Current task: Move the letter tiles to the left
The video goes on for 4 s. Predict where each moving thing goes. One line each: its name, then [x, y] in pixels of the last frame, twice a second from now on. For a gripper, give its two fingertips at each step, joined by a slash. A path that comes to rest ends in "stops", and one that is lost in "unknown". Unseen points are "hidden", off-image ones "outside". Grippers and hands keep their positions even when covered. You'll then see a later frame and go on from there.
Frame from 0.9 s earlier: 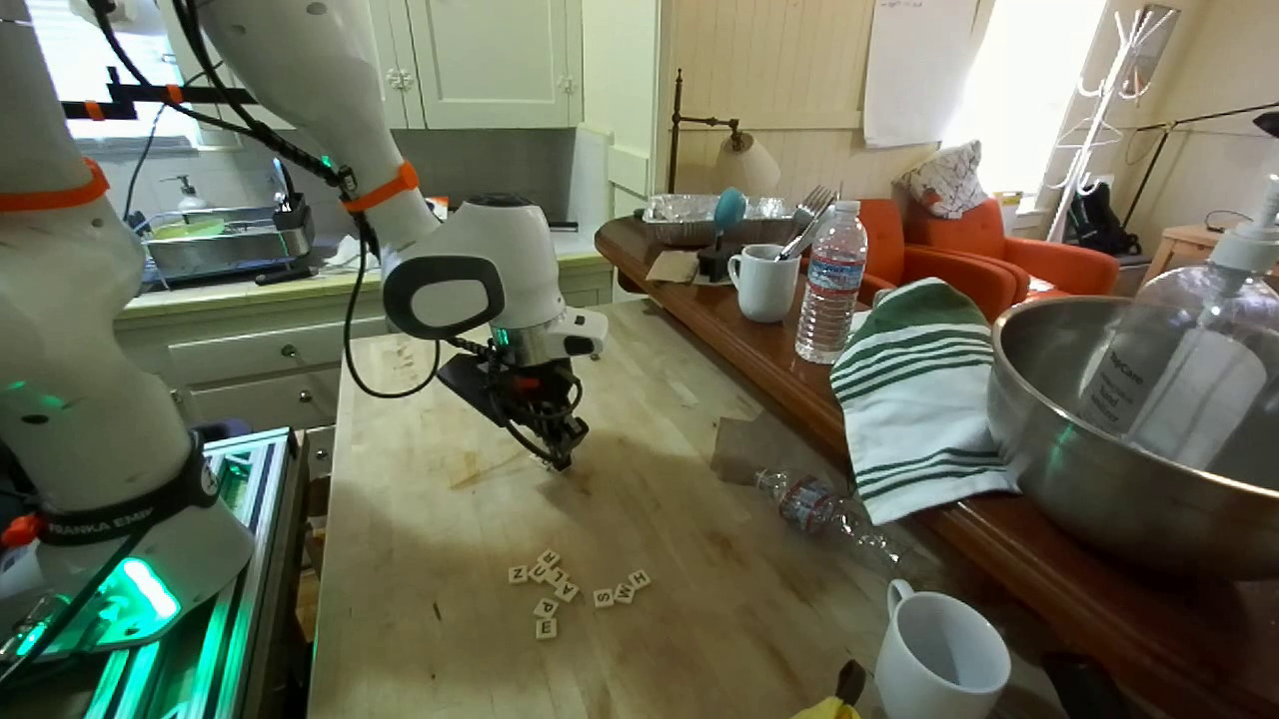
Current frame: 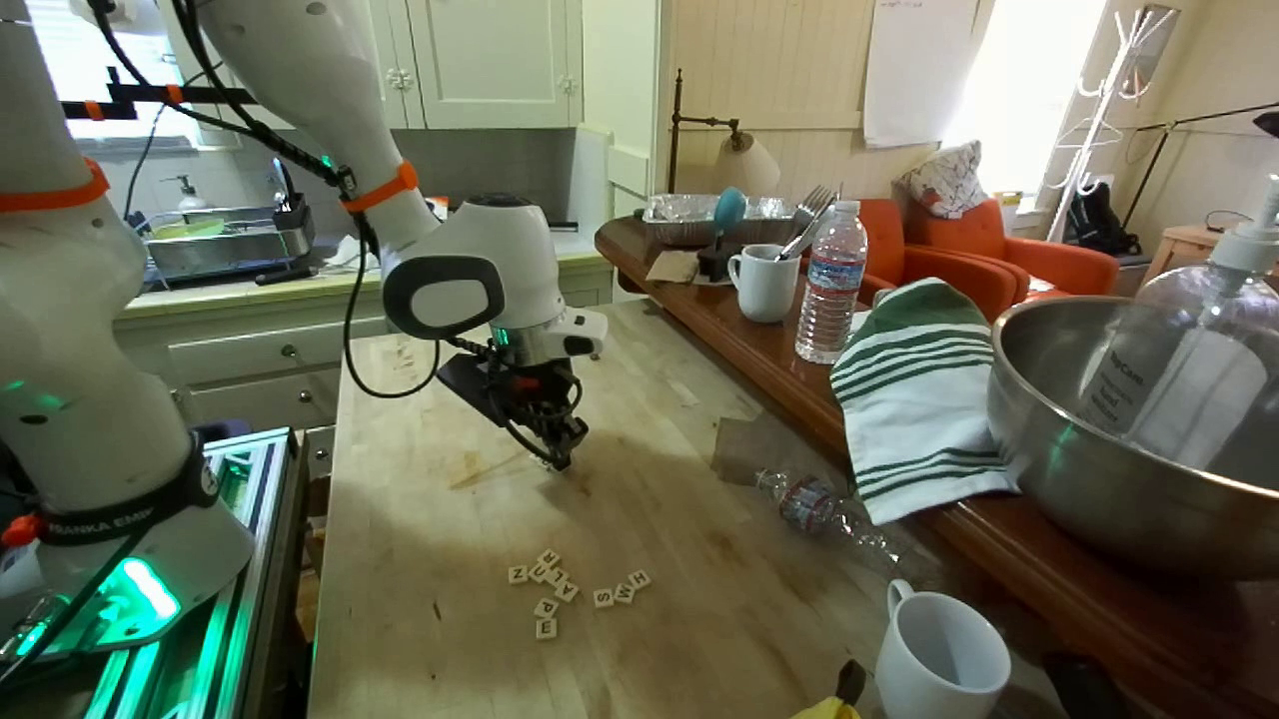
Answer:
gripper: [563, 466]/[563, 465] [562, 465]/[562, 465] [564, 460]/[564, 460] [566, 453]/[566, 453] [553, 448]/[553, 448] [548, 440]/[543, 438] [555, 432]/[525, 417] [556, 420]/[511, 399] [555, 418]/[510, 396]

